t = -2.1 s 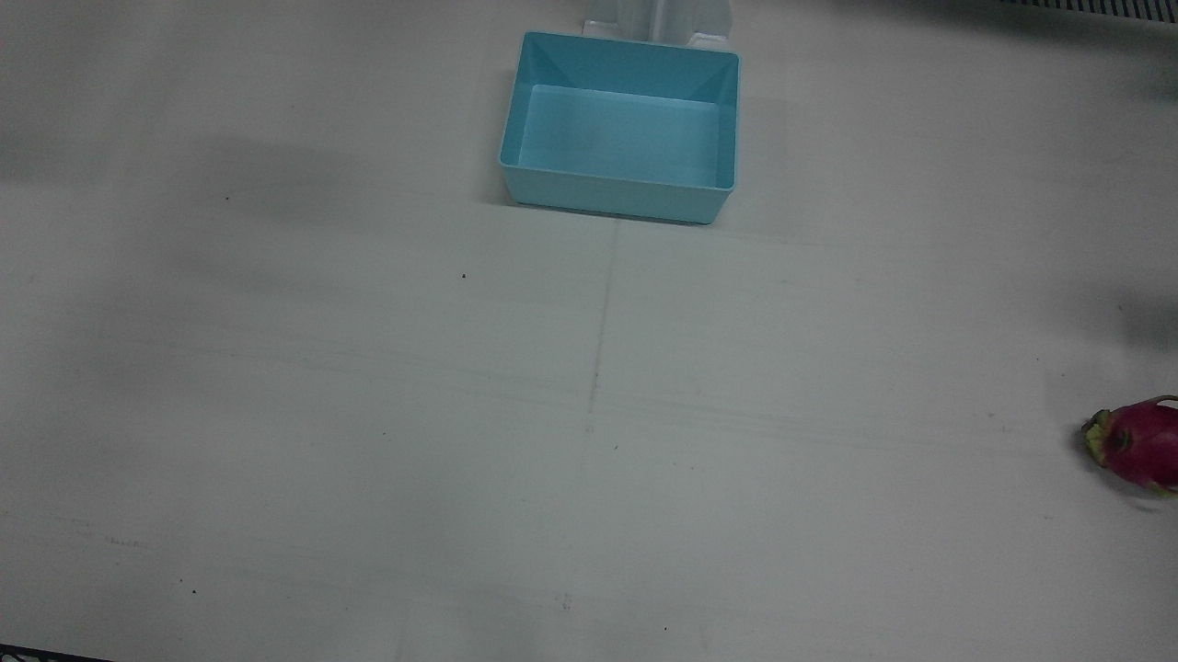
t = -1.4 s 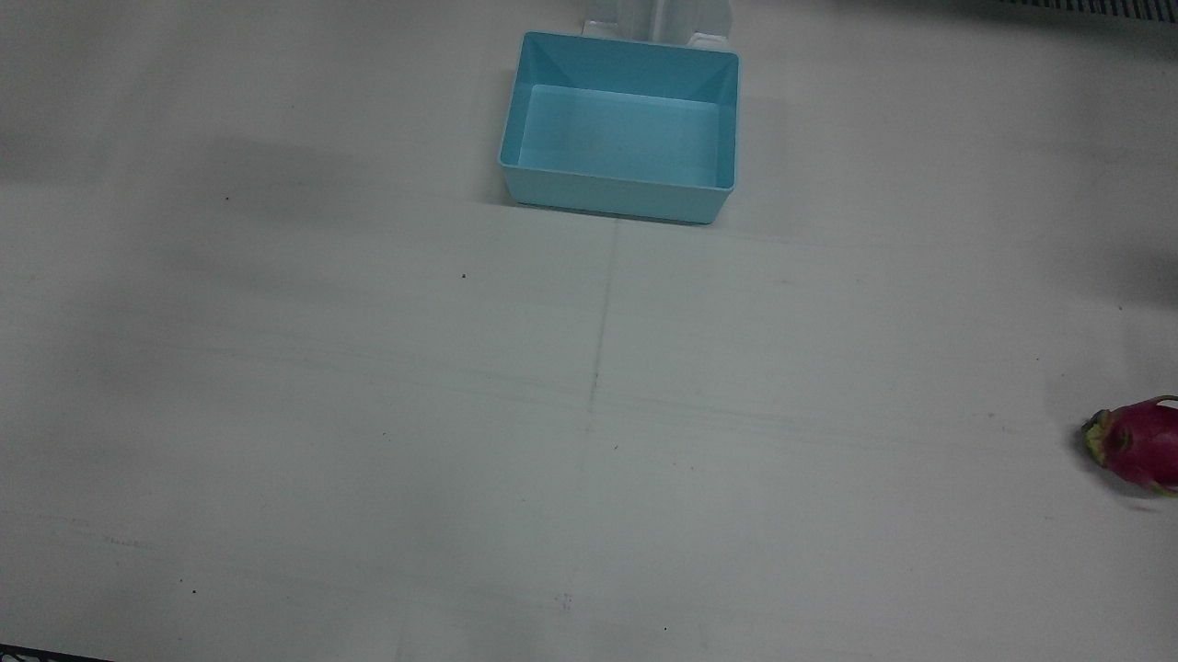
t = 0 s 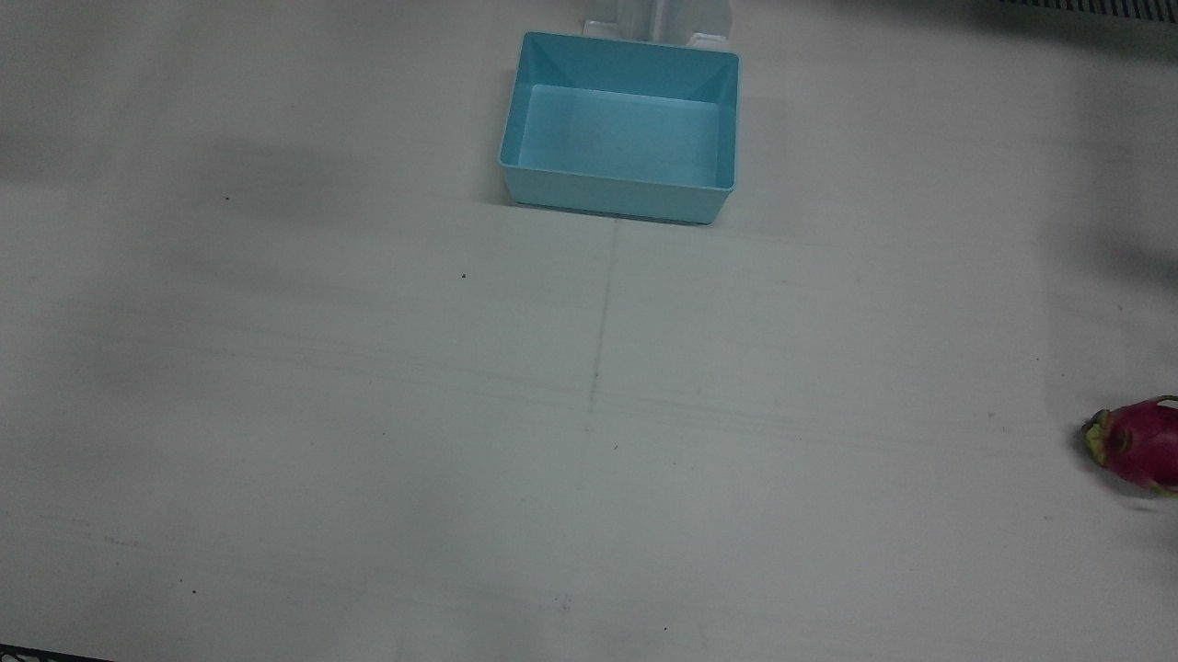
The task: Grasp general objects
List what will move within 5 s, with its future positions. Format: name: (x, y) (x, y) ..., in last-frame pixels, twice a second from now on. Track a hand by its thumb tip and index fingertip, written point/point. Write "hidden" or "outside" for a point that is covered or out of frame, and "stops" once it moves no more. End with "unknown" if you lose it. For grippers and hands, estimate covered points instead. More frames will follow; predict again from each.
white five-fingered robot hand: outside outside outside outside outside (1162, 353)/(1176, 506) (1154, 361)/(1176, 508) (1146, 369)/(1176, 510) (1140, 380)/(1176, 510) (1138, 390)/(1176, 505) (1136, 396)/(1172, 499)

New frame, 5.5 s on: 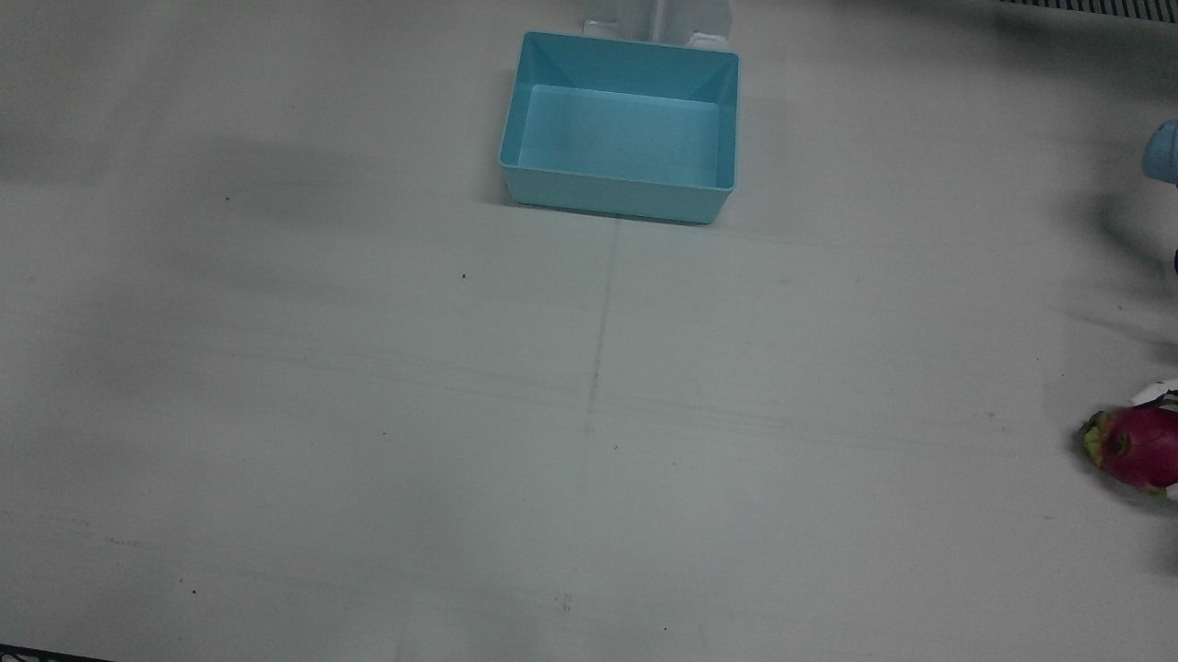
pink dragon fruit: (1141, 447) (1141, 447) (1130, 403) (1100, 364) (1021, 345) stops
white five-fingered robot hand: (1134, 401)/(1169, 493) (1134, 401)/(1169, 493) (1130, 359)/(1148, 453) (1136, 323)/(1140, 425) (1169, 314)/(1169, 438) outside outside outside outside outside outside

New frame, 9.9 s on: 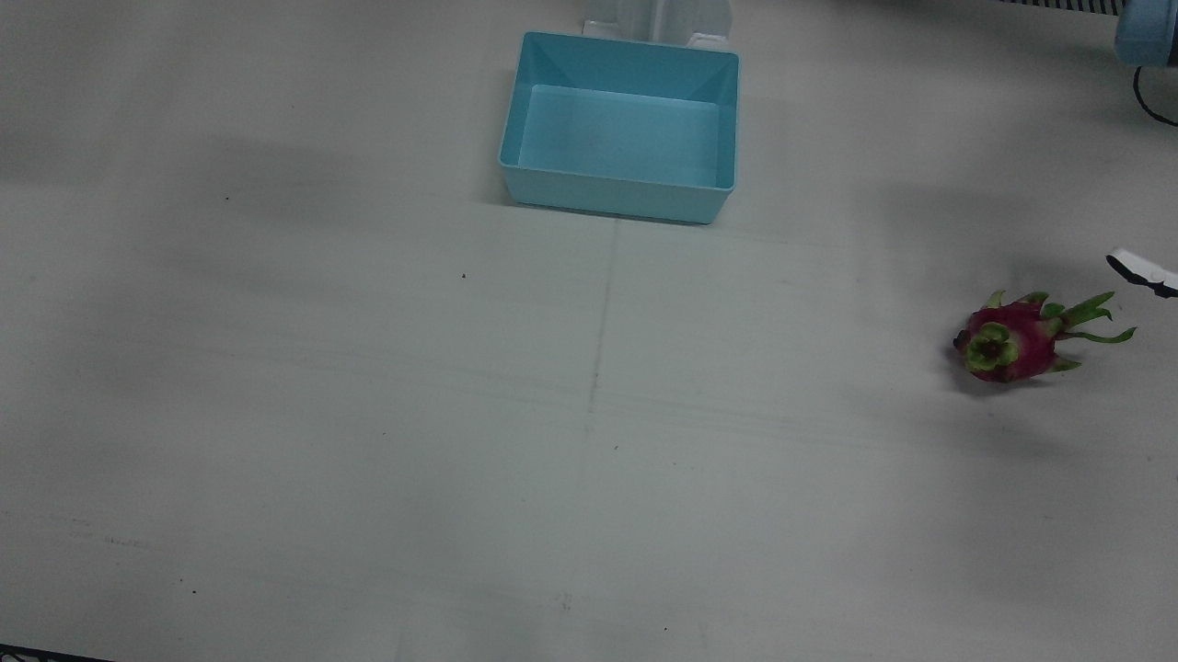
white five-fingered robot hand: (1110, 257)/(1176, 447) (1120, 231)/(1155, 426) (1138, 222)/(1156, 411) (1160, 224)/(1172, 401) (1145, 213)/(1157, 382) (1134, 221)/(1152, 388) (1140, 244)/(1164, 411) (1141, 253)/(1165, 421) (1139, 248)/(1157, 418) (1148, 256)/(1169, 429) (1154, 261)/(1176, 438)

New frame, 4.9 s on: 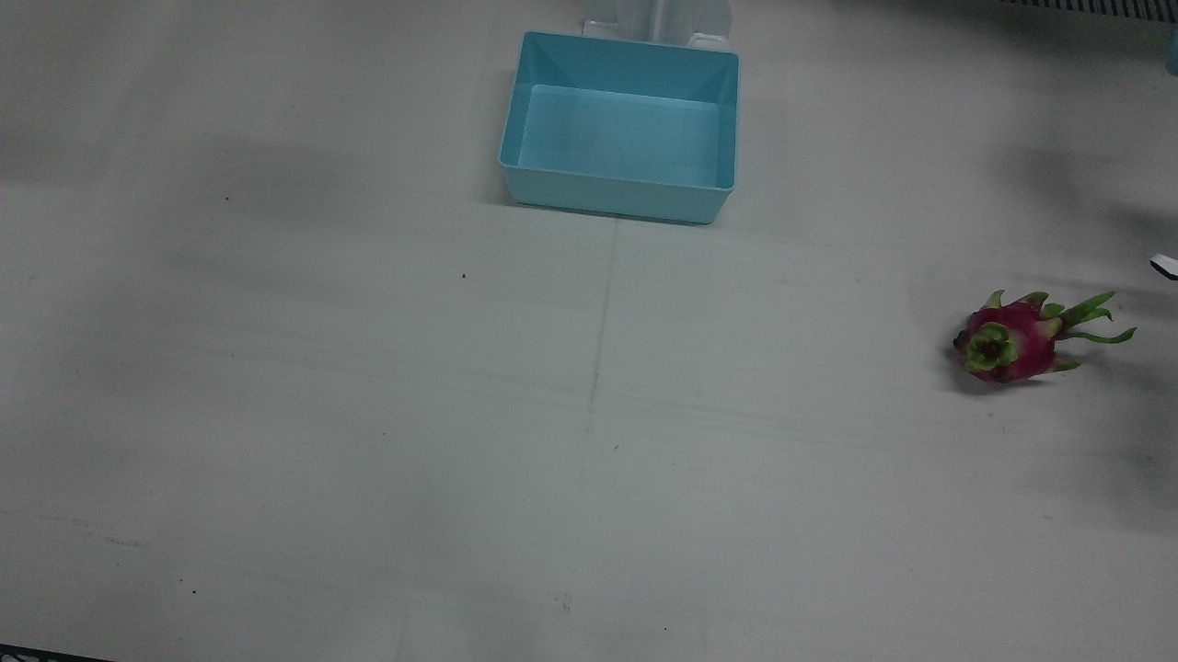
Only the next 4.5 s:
white five-fingered robot hand: (1154, 261)/(1176, 438) outside outside outside outside outside outside (1108, 189)/(1093, 344) (1068, 222)/(1046, 371) (1031, 254)/(1001, 397)

